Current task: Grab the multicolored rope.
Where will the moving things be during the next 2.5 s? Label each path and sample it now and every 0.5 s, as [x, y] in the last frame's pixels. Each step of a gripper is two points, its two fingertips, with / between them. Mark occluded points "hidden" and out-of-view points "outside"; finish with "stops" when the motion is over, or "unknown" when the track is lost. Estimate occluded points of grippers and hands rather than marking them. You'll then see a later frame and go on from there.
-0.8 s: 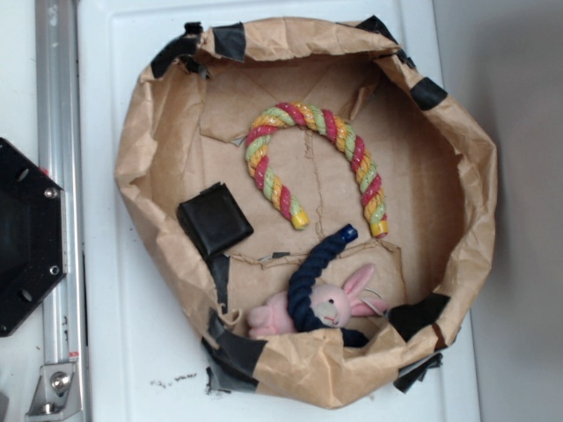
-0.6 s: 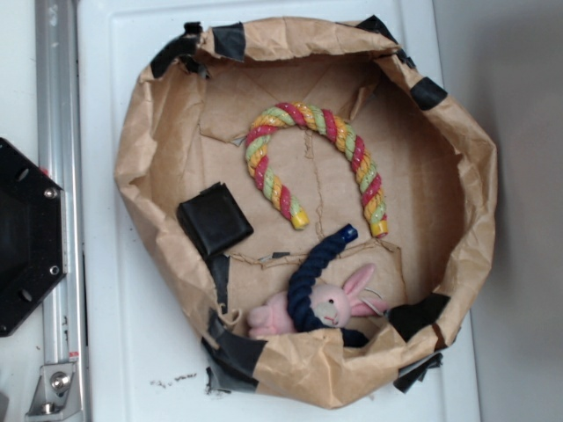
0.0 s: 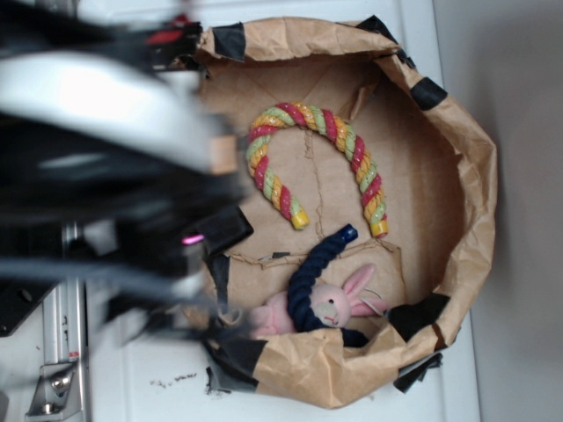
multicolored rope: [318, 160] [318, 160] [320, 159] [322, 159] hidden [290, 178]
robot gripper: [132, 211]/[192, 163] [301, 169]/[363, 131] [334, 171]/[382, 143] [356, 171]/[381, 156] [341, 191]/[362, 178] [321, 185]/[344, 169]

